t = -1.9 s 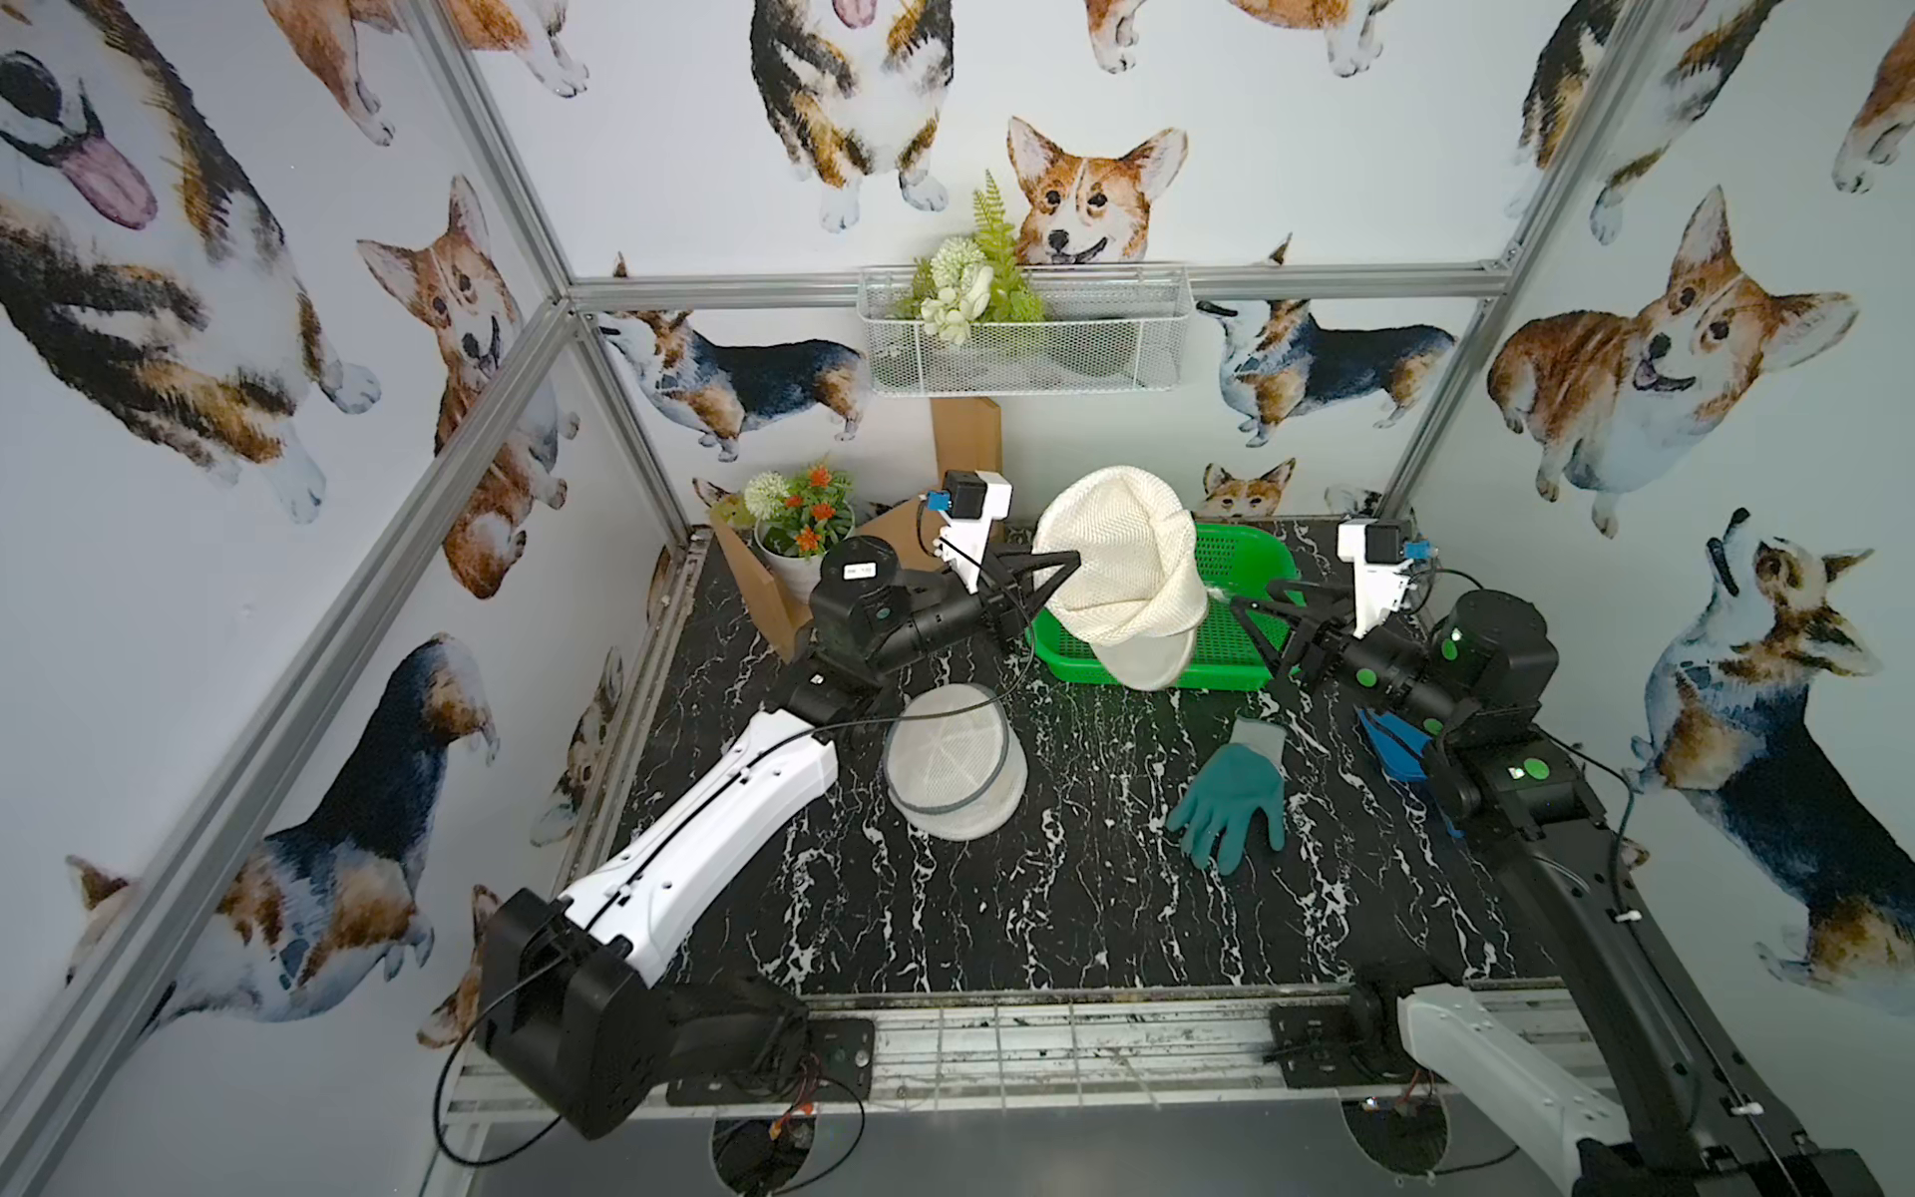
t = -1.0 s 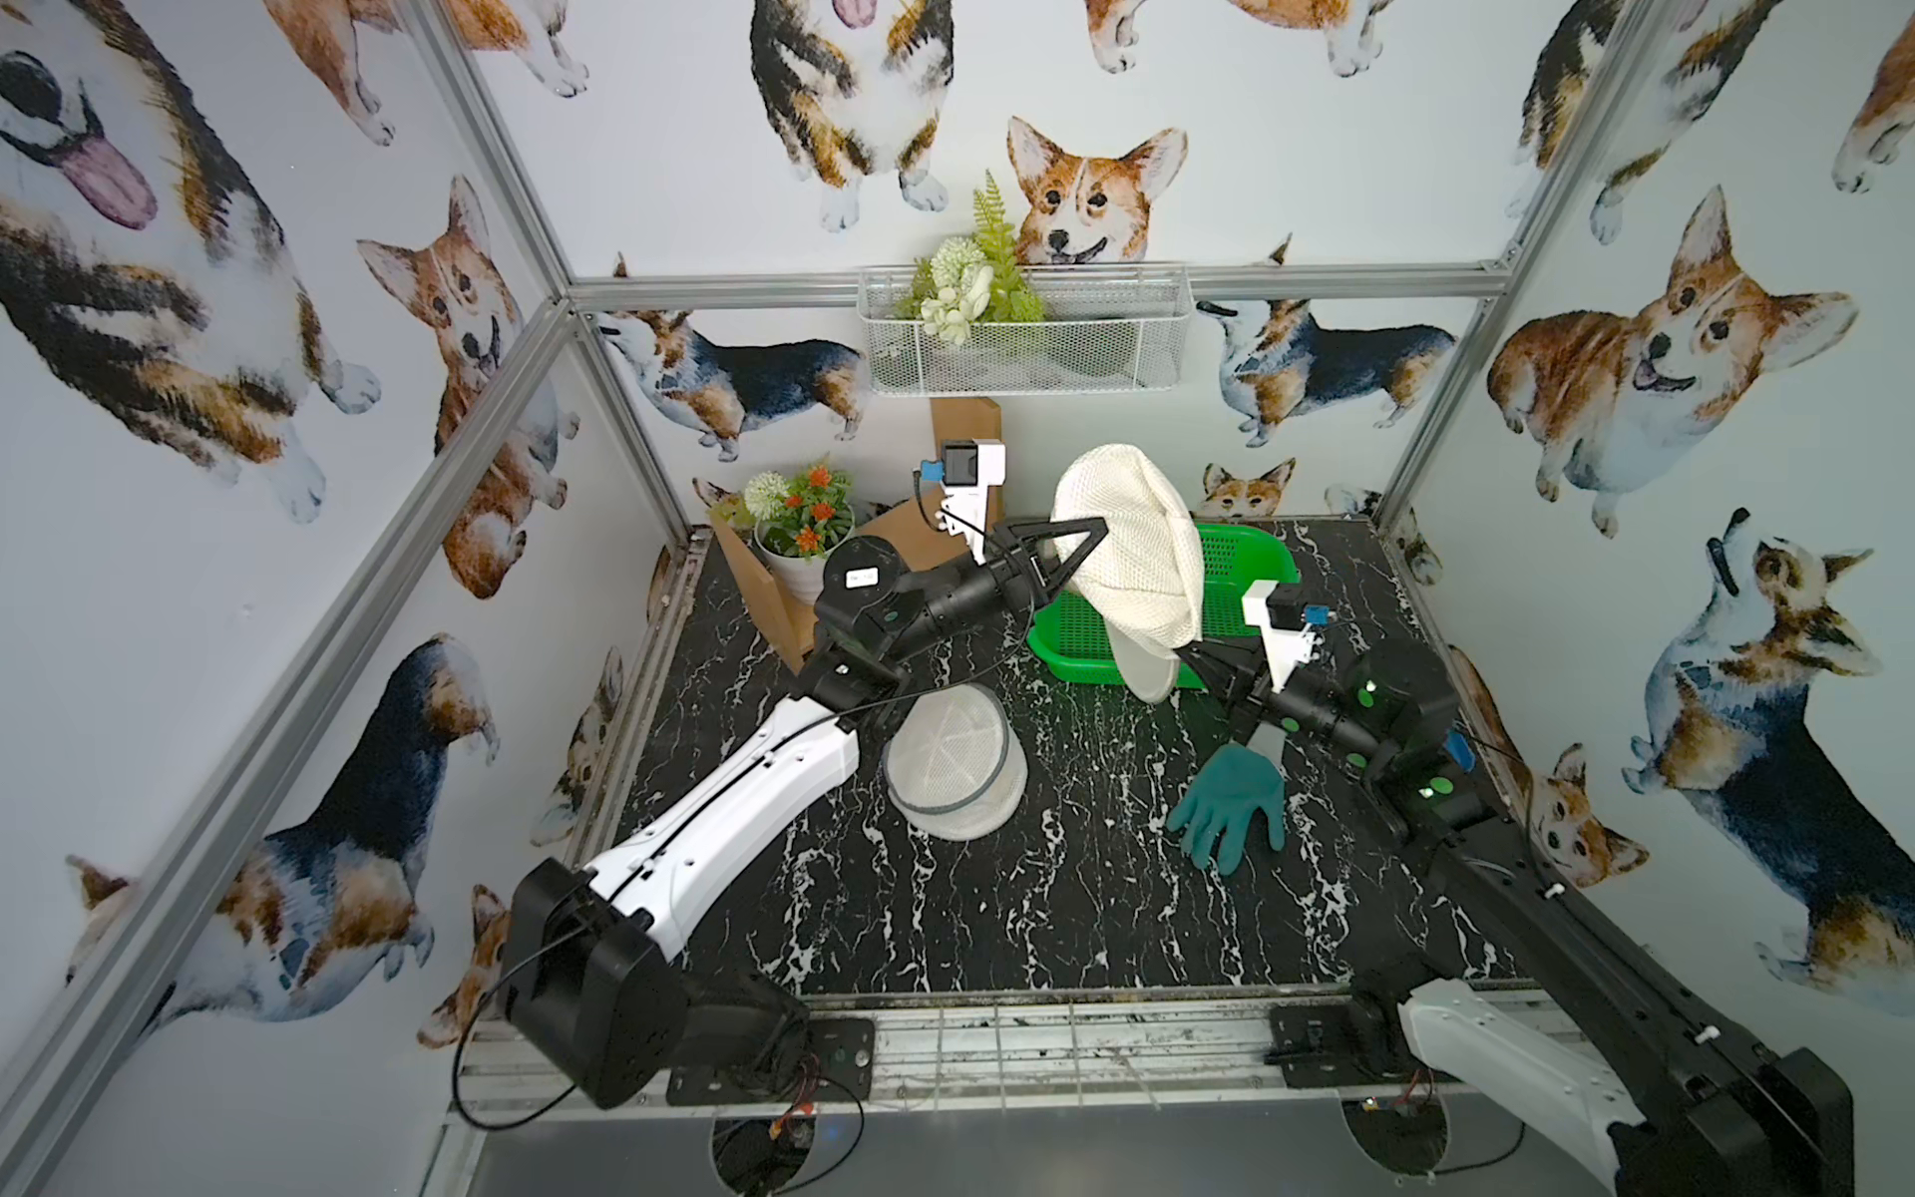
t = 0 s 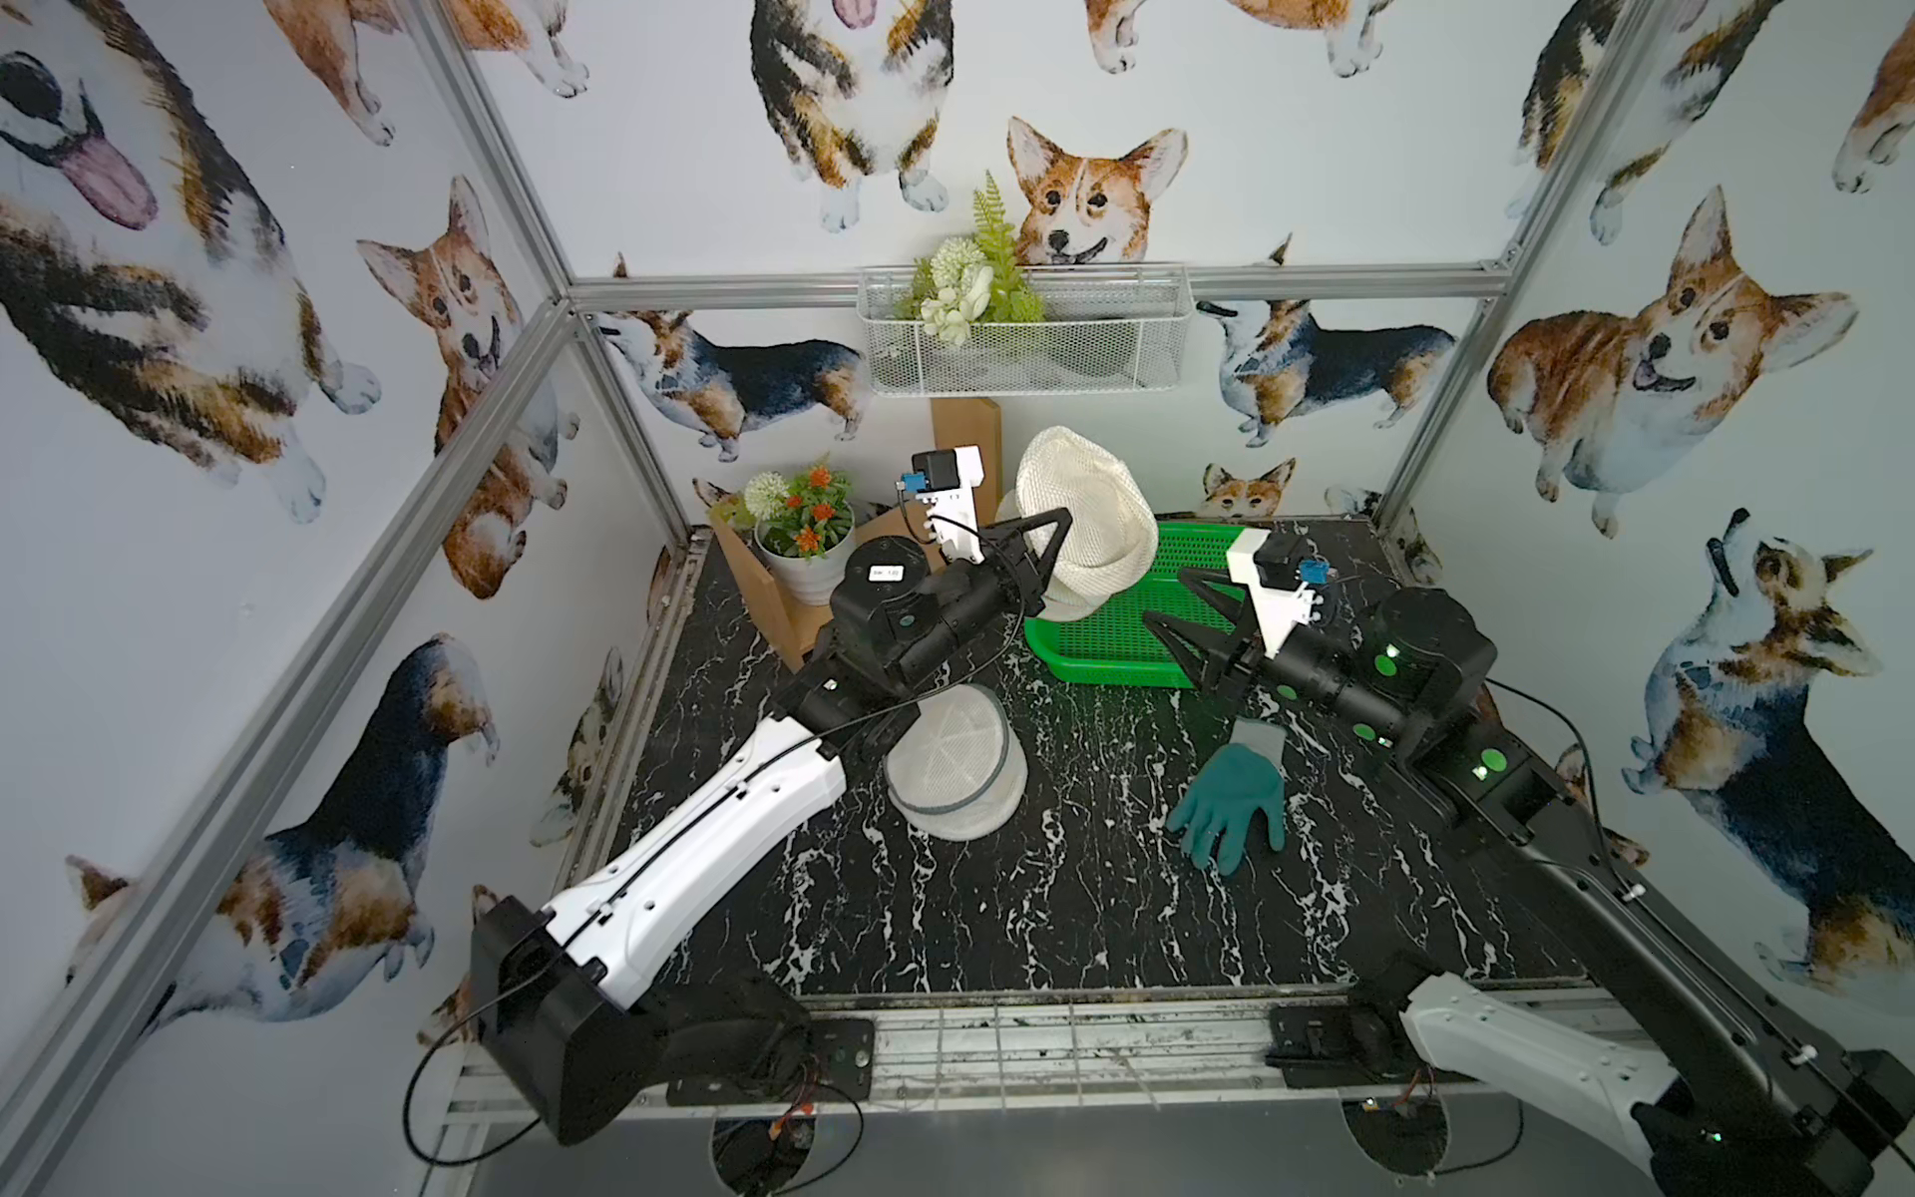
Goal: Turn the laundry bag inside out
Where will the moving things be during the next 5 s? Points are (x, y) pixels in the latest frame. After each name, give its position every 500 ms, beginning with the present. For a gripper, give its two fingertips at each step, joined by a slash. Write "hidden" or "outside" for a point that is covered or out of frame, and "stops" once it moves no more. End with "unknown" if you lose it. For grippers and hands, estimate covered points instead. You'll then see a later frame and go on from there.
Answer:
cream mesh laundry bag: (1083, 521) (1085, 527) (1077, 571) (1104, 551) (1113, 557) (1164, 542) (1190, 583) (1209, 610) (1195, 608) (1170, 601) (1134, 569)
robot's left gripper: (1064, 514)/(1067, 513) (1066, 509)/(1069, 508) (1056, 510)/(1066, 503) (993, 510)/(1035, 509) (1068, 525)/(1112, 596) (1111, 597)/(1113, 600) (1067, 552)/(1091, 598) (1080, 465)/(1129, 524) (1066, 493)/(1104, 466) (1108, 534)/(1130, 508) (1090, 530)/(1091, 528)
robot's right gripper: (1149, 613)/(1181, 575) (1081, 602)/(1115, 548) (1105, 550)/(1107, 547) (1169, 524)/(1172, 522) (1180, 527)/(1182, 525) (1235, 501)/(1238, 500) (1235, 539)/(1238, 537) (1245, 573)/(1248, 569) (1219, 564)/(1222, 561) (1182, 569)/(1184, 566) (1151, 617)/(1201, 555)

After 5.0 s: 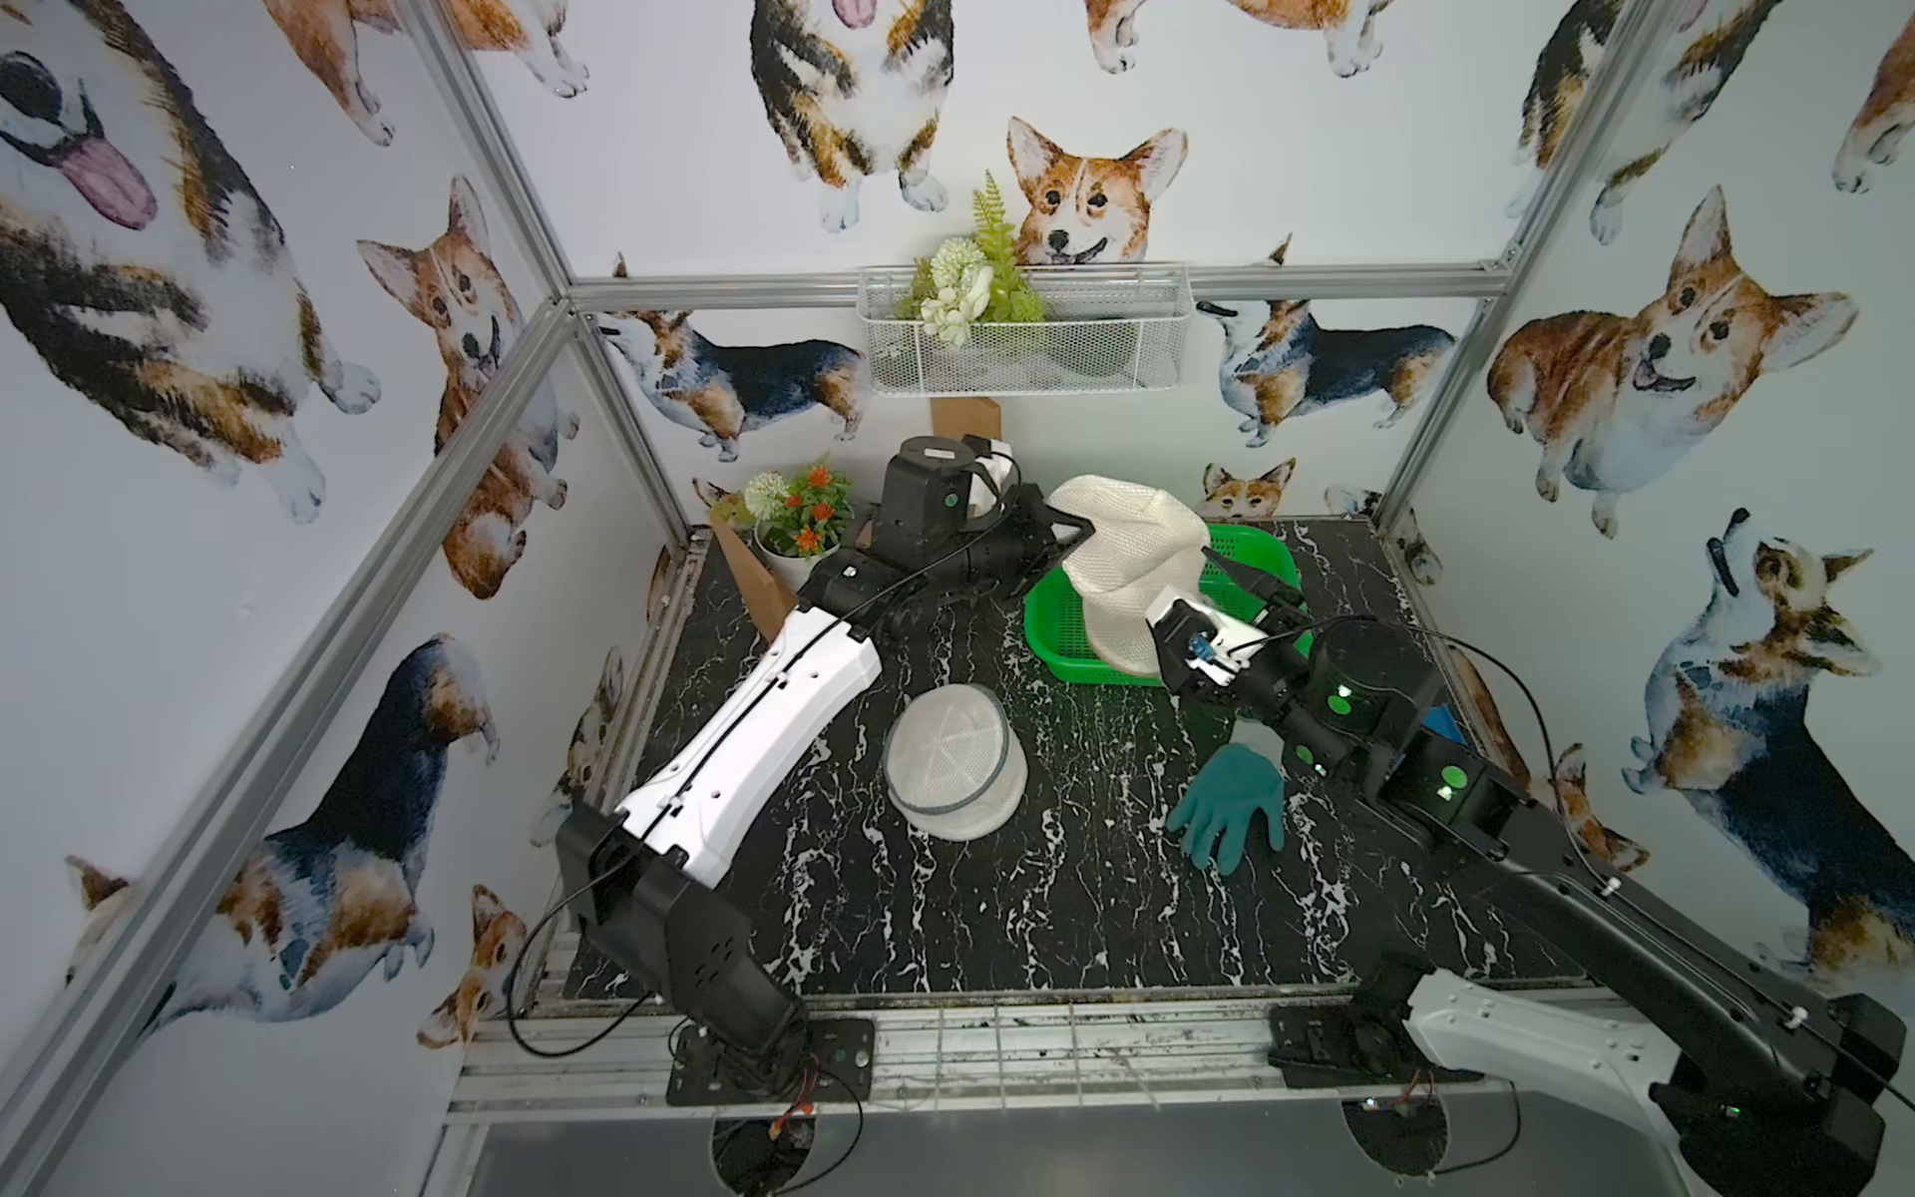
cream mesh laundry bag: (1134, 569) (1089, 515) (1119, 530) (1143, 540) (1159, 543) (1160, 546) (1132, 577) (1120, 598) (1115, 613) (1107, 628) (1139, 613)
robot's left gripper: (1089, 530)/(1091, 528) (1050, 486)/(1051, 484) (1074, 491)/(1074, 490) (1084, 497)/(1084, 496) (1118, 498)/(1117, 497) (1126, 510)/(1125, 509) (1105, 544)/(1106, 544) (1100, 564)/(1101, 564) (1095, 571)/(1096, 572) (1105, 590)/(1105, 591) (1117, 537)/(1117, 538)
robot's right gripper: (1151, 617)/(1201, 555) (1229, 586)/(1266, 591) (1254, 538)/(1251, 567) (1215, 531)/(1213, 537) (1209, 551)/(1209, 552) (1237, 520)/(1239, 541) (1266, 544)/(1297, 542) (1160, 540)/(1195, 517) (1184, 542)/(1185, 542) (1178, 593)/(1182, 588) (1199, 601)/(1200, 597)

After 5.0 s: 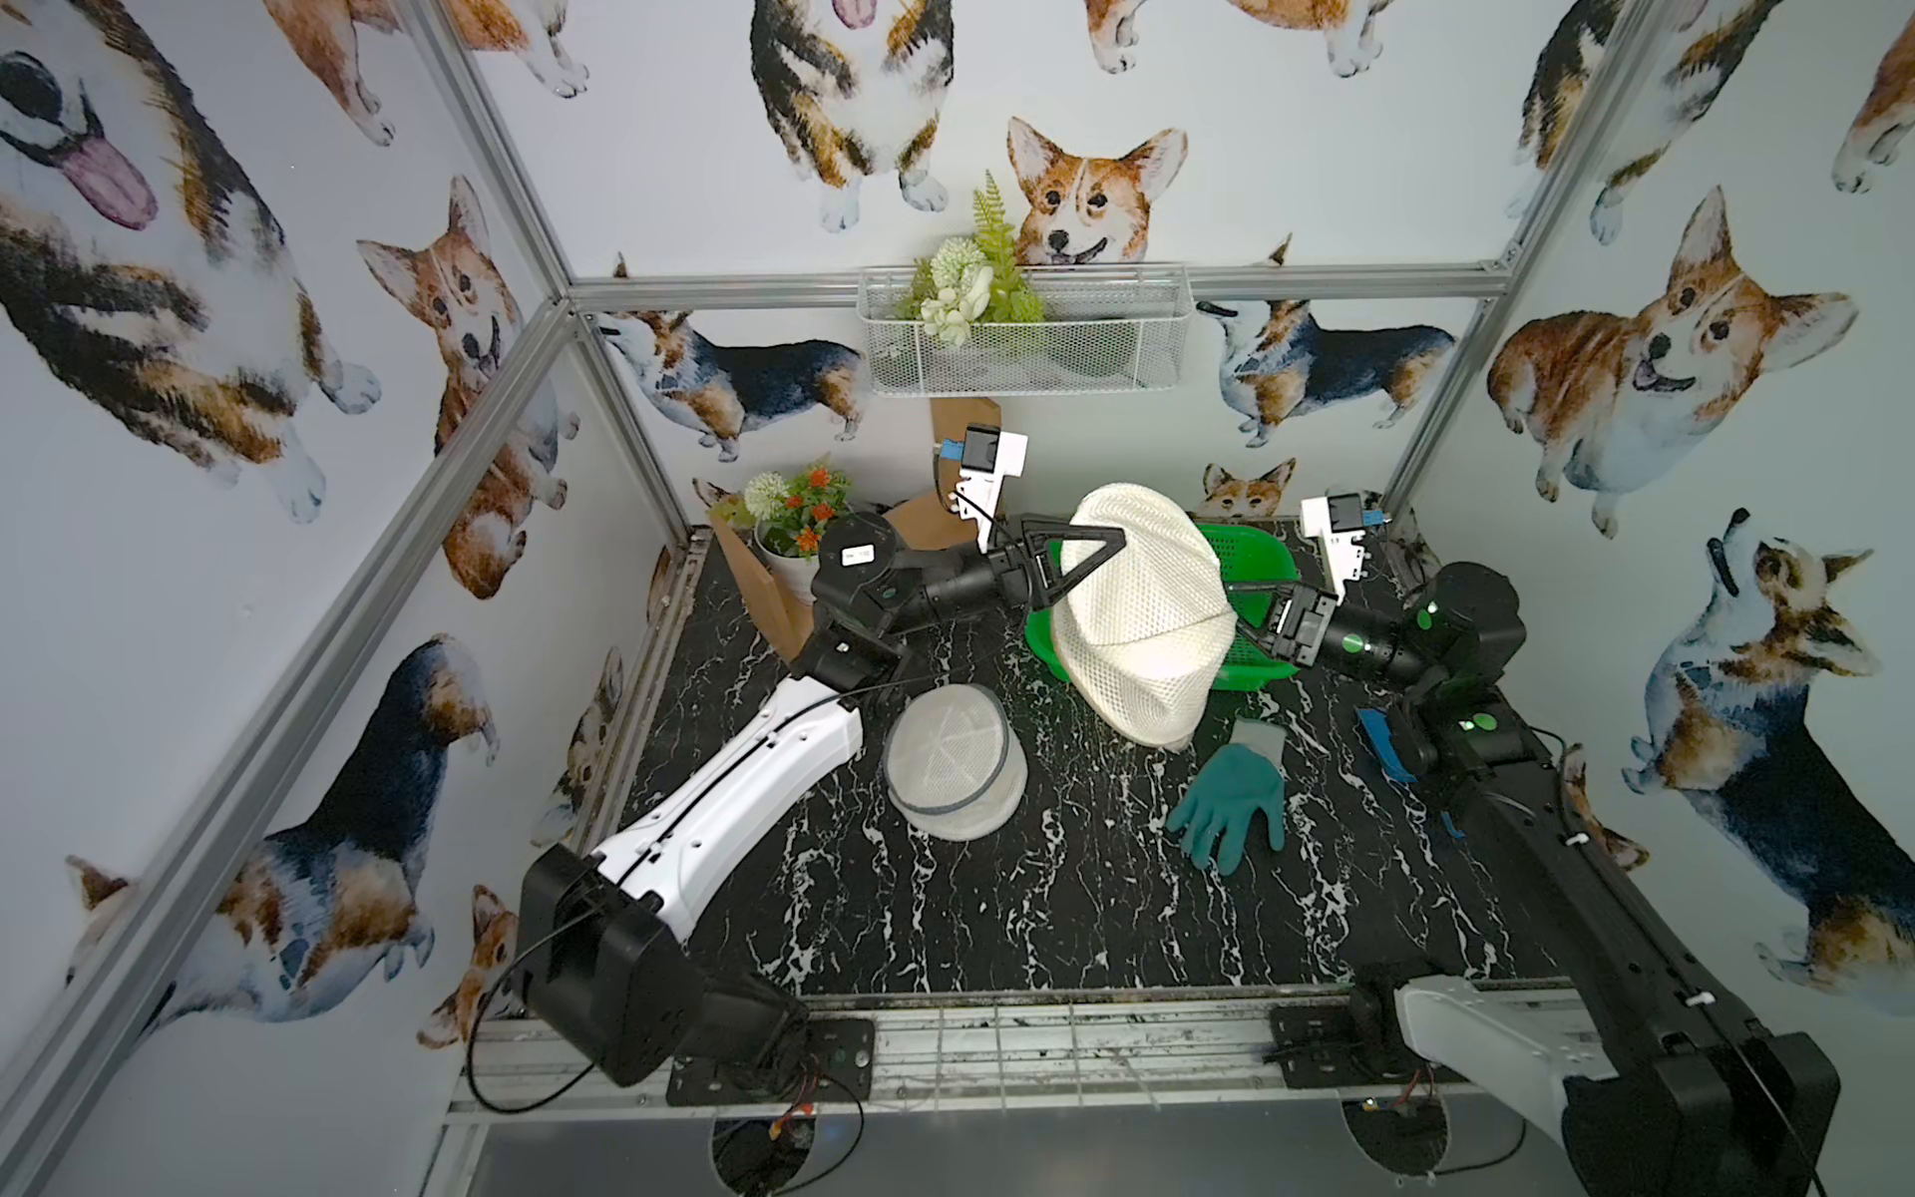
cream mesh laundry bag: (1143, 610) (1131, 561) (1136, 543) (1128, 534) (1116, 531) (1096, 531) (1093, 530) (1115, 506) (1125, 555) (1139, 591) (1156, 603)
robot's left gripper: (1119, 534)/(1120, 535) (1099, 521)/(1100, 521) (1100, 510)/(1101, 510) (1108, 492)/(1109, 491) (1075, 470)/(1075, 469) (1070, 449)/(1070, 447) (1079, 456)/(1079, 455) (1074, 459)/(1074, 458) (1107, 503)/(1108, 502) (1126, 558)/(1126, 558) (1112, 561)/(1118, 555)
robot's right gripper: (1202, 593)/(1204, 591) (1266, 552)/(1300, 557) (1181, 619)/(1208, 594) (1169, 596)/(1170, 595) (1227, 598)/(1228, 597) (1120, 604)/(1120, 603) (1079, 612)/(1080, 611) (1171, 600)/(1212, 578) (1221, 535)/(1258, 528) (1169, 544)/(1184, 537) (1168, 571)/(1168, 571)

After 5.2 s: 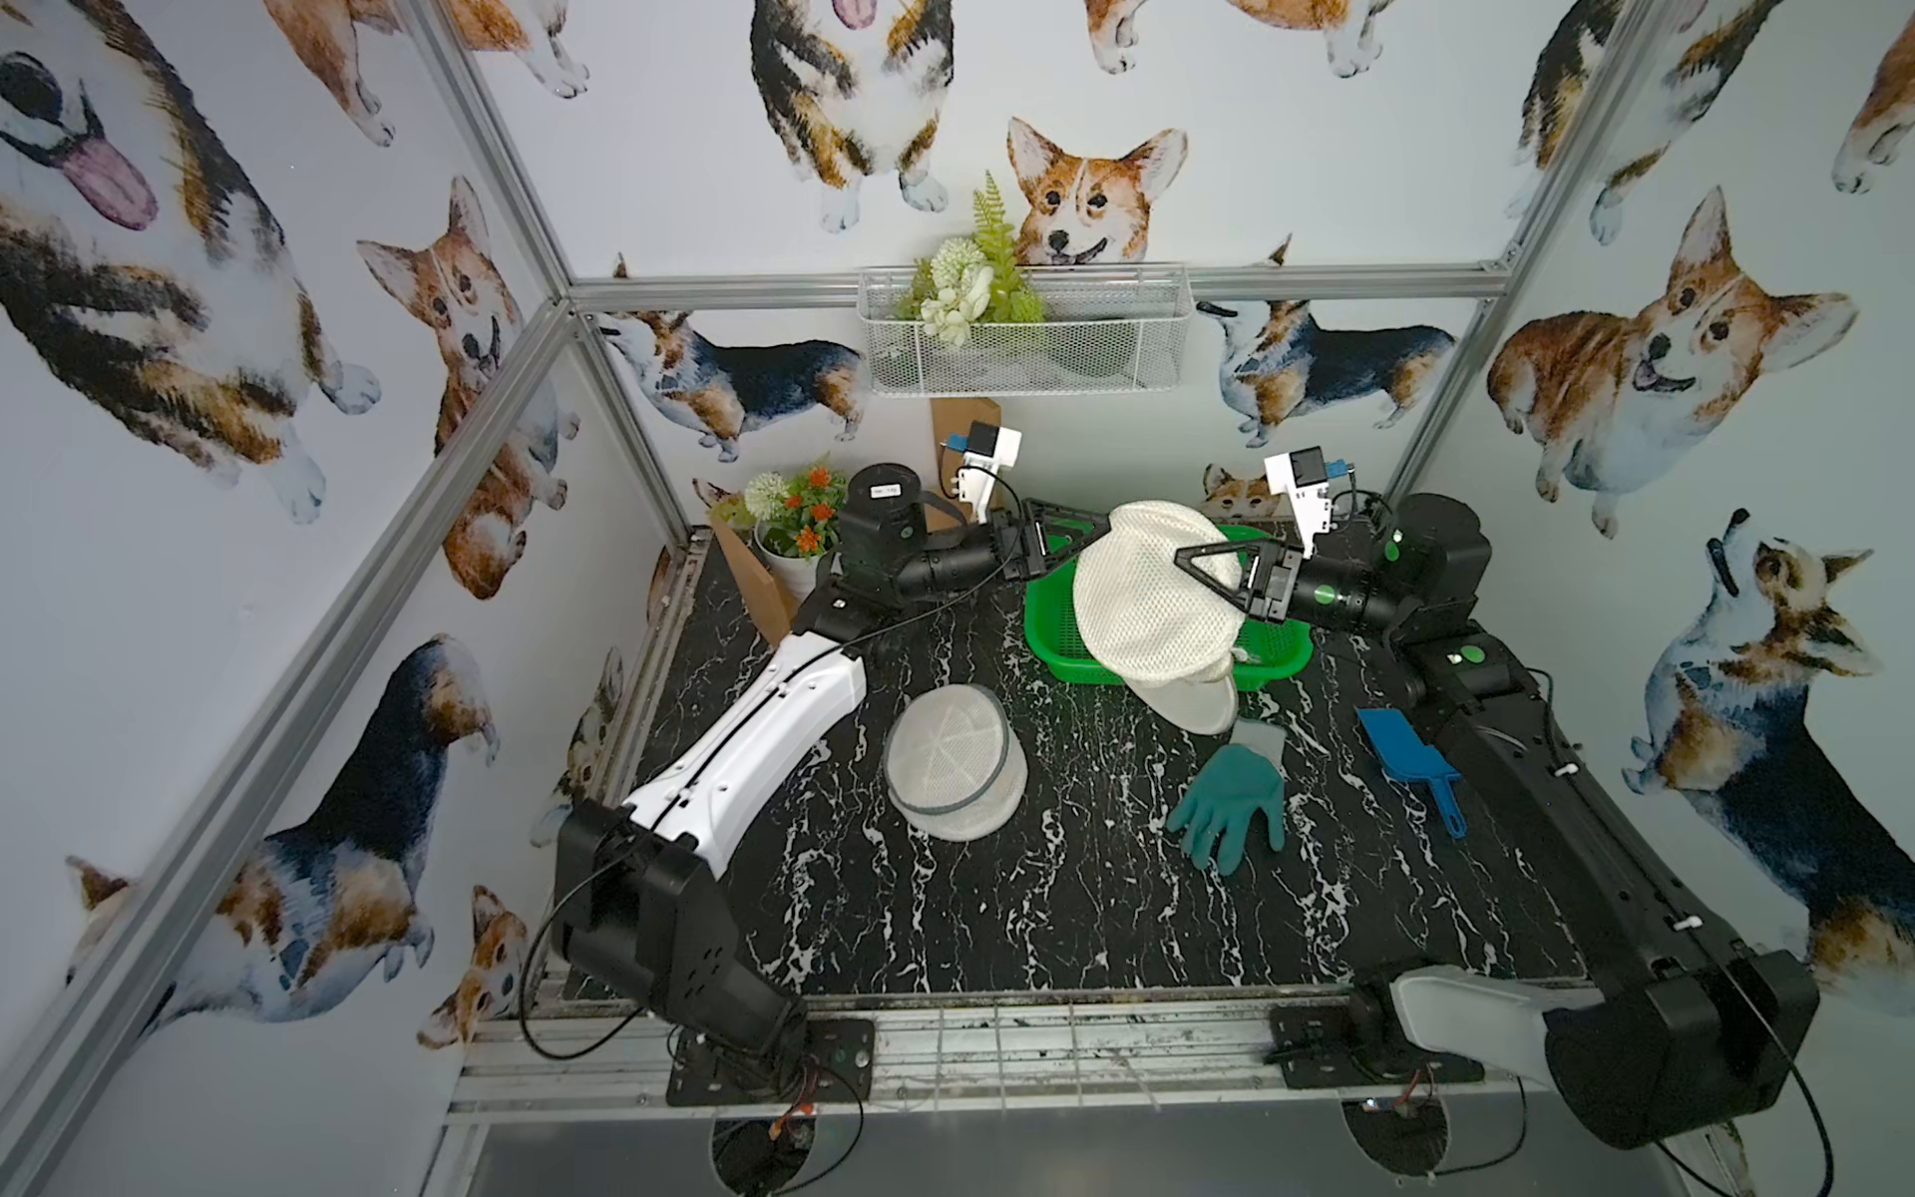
cream mesh laundry bag: (1161, 607) (1155, 551) (1142, 560) (1148, 568) (1157, 571) (1168, 560) (1182, 569) (1150, 550) (1136, 544) (1148, 558) (1159, 571)
robot's left gripper: (1083, 537)/(1106, 523) (1106, 529)/(1160, 578) (1132, 556)/(1149, 608) (1137, 549)/(1138, 553) (1116, 511)/(1119, 515) (1128, 506)/(1131, 509) (1085, 468)/(1088, 471) (1093, 451)/(1096, 454) (1103, 489)/(1105, 492) (1126, 508)/(1129, 511) (1108, 483)/(1111, 486)
robot's right gripper: (1178, 557)/(1179, 557) (1178, 494)/(1179, 496) (1167, 504)/(1168, 505) (1198, 486)/(1211, 513) (1251, 553)/(1258, 588) (1237, 529)/(1236, 542) (1276, 581)/(1276, 583) (1270, 511)/(1280, 527) (1222, 628)/(1239, 622) (1221, 621)/(1225, 615) (1229, 669)/(1238, 668)

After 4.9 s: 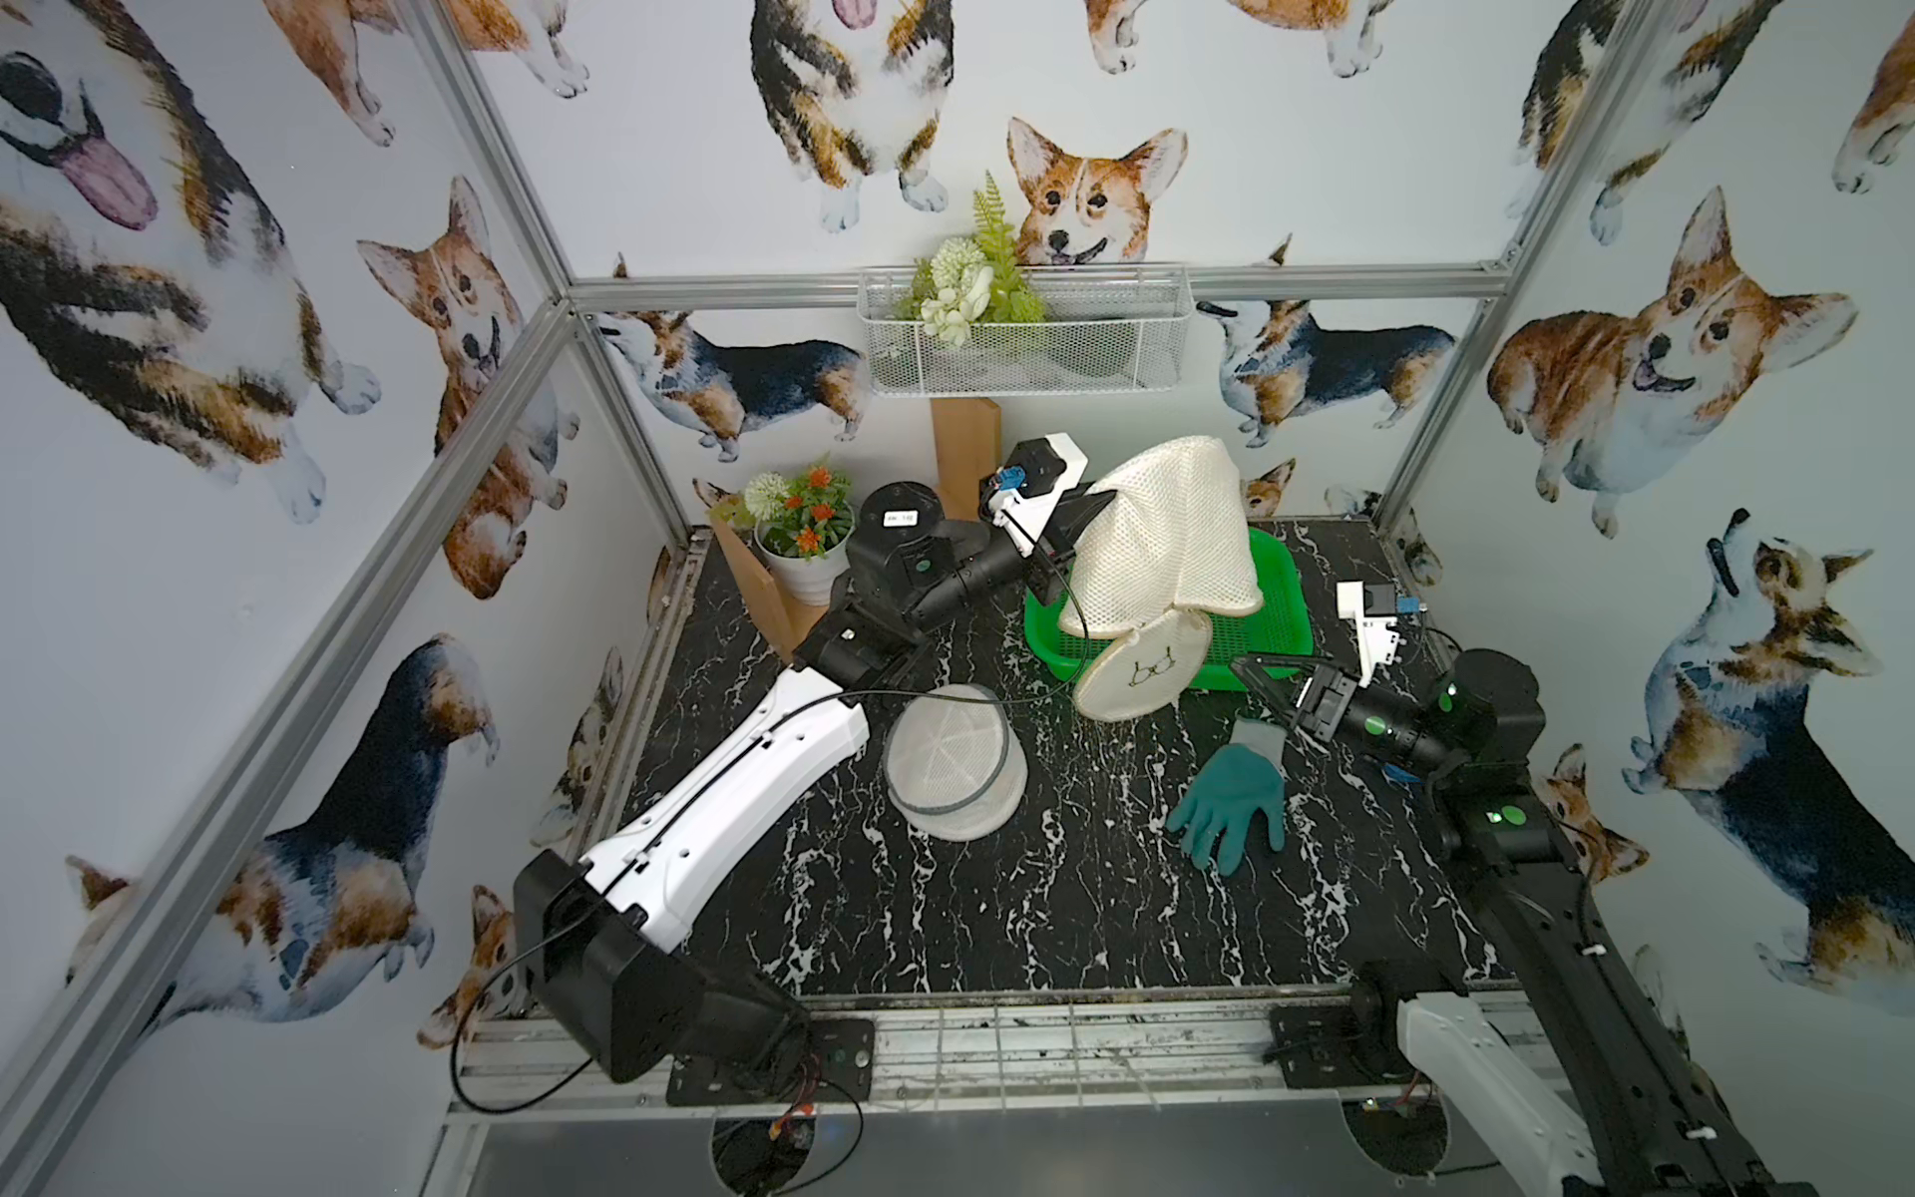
cream mesh laundry bag: (1158, 569) (1164, 579) (1170, 587) (1209, 631) (1203, 637) (1191, 652) (1187, 649) (1160, 638) (1173, 643) stops
robot's left gripper: (1108, 486)/(1111, 489) (1118, 496)/(1120, 499) (1122, 502)/(1125, 505) (1013, 470)/(1084, 504) (1129, 537)/(1167, 582) (1178, 599)/(1187, 619) (1172, 591)/(1173, 593) stops
robot's right gripper: (1233, 660)/(1246, 658) (1207, 632)/(1208, 626) (1212, 607)/(1214, 604) (1230, 577)/(1230, 577) (1220, 576)/(1221, 576) (1210, 569)/(1210, 569) (1256, 536)/(1279, 546) (1185, 644)/(1214, 623) (1180, 608)/(1203, 591) (1193, 596)/(1204, 588) (1230, 583)/(1234, 582)

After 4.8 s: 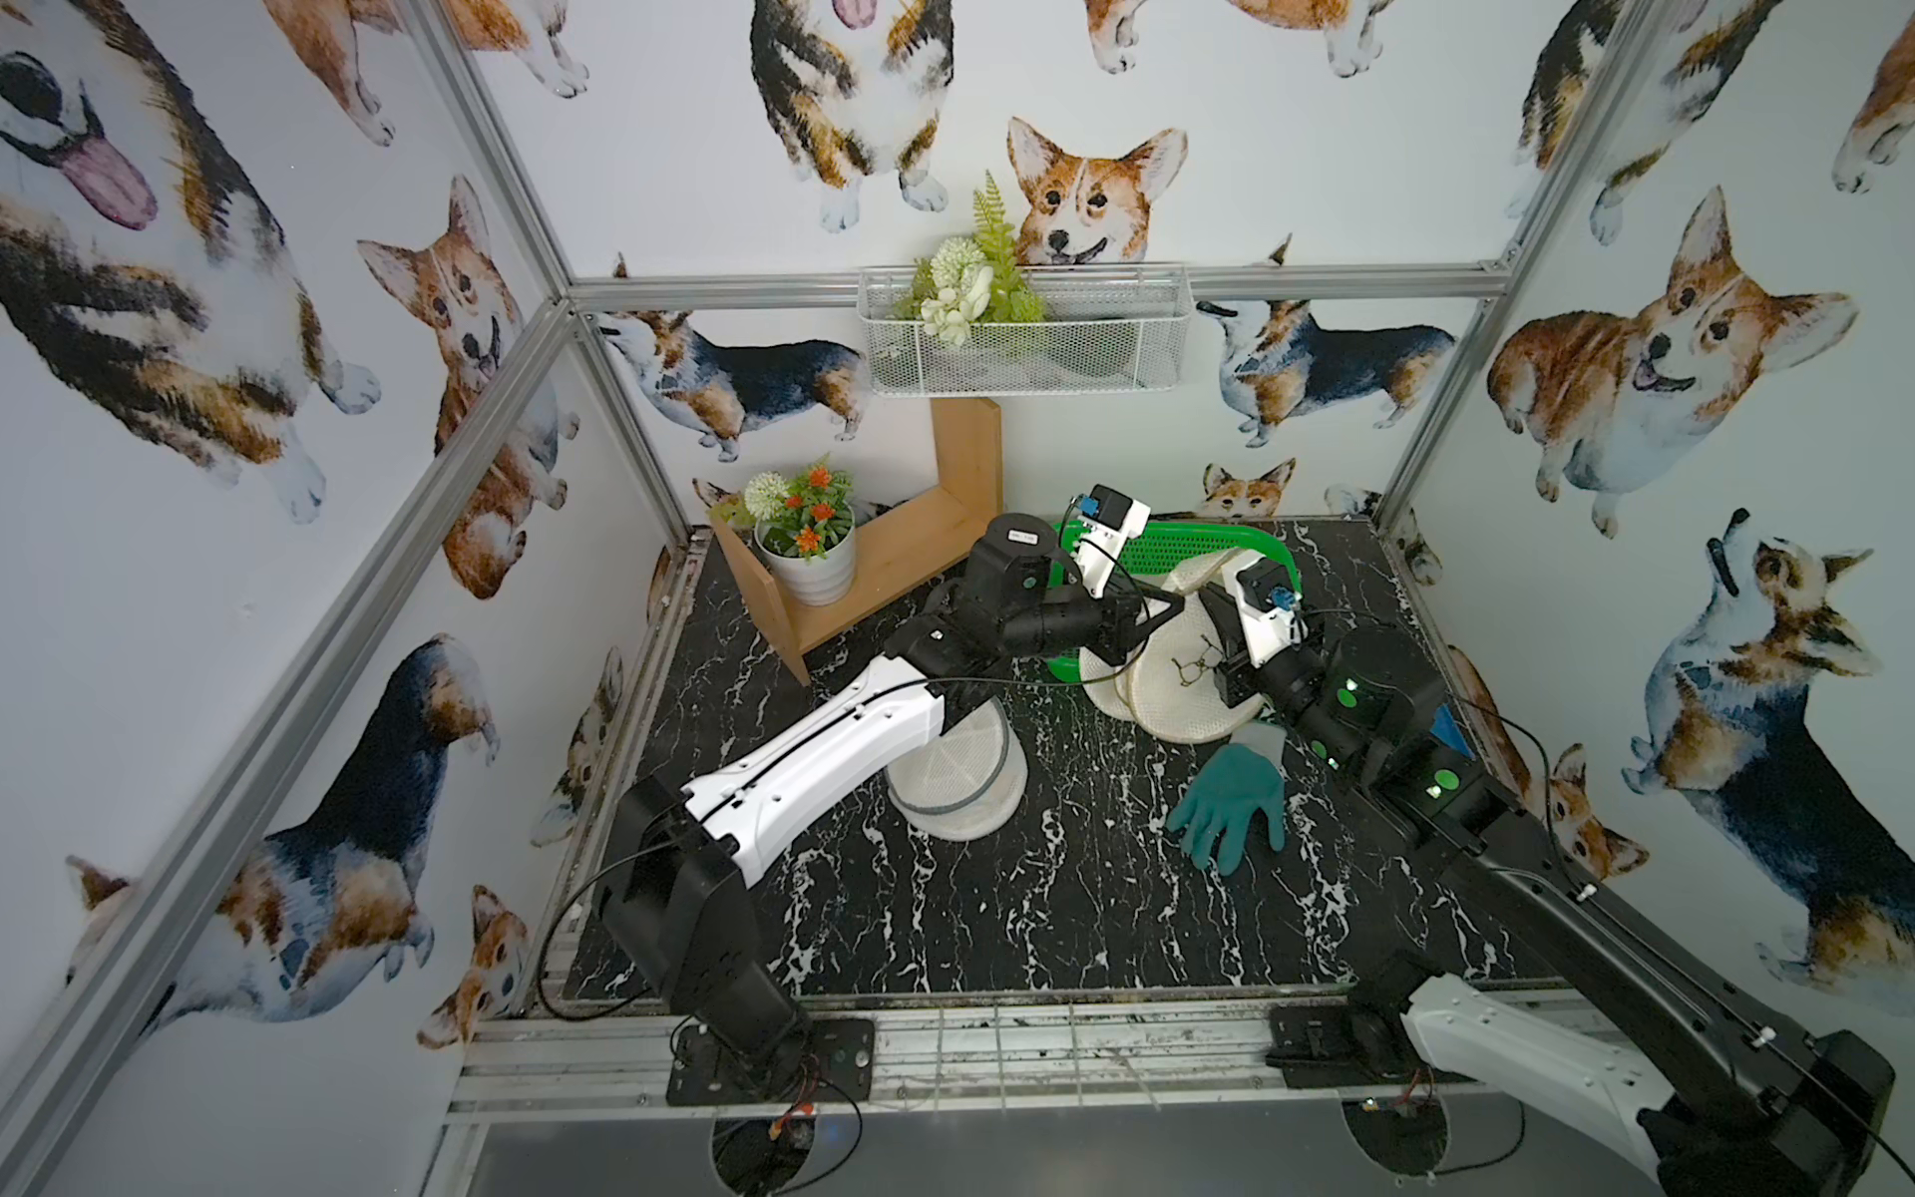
robot's left gripper: (1179, 601)/(1182, 602) (1149, 612)/(1151, 614) (1064, 561)/(1129, 603) (1111, 550)/(1157, 604) (1150, 571)/(1172, 599) (1154, 595)/(1155, 597) (1127, 592)/(1130, 594) (1127, 561)/(1168, 607) (1138, 576)/(1165, 612) (1154, 594)/(1155, 596) (1140, 591)/(1143, 594)
robot's right gripper: (1204, 592)/(1208, 590) (1257, 582)/(1260, 582) (1203, 562)/(1205, 563) (1189, 577)/(1191, 578) (1177, 583)/(1179, 584) (1168, 583)/(1170, 584) (1245, 598)/(1247, 600) (1206, 568)/(1208, 570) (1175, 575)/(1177, 575) (1165, 584)/(1167, 584) (1233, 617)/(1235, 618)

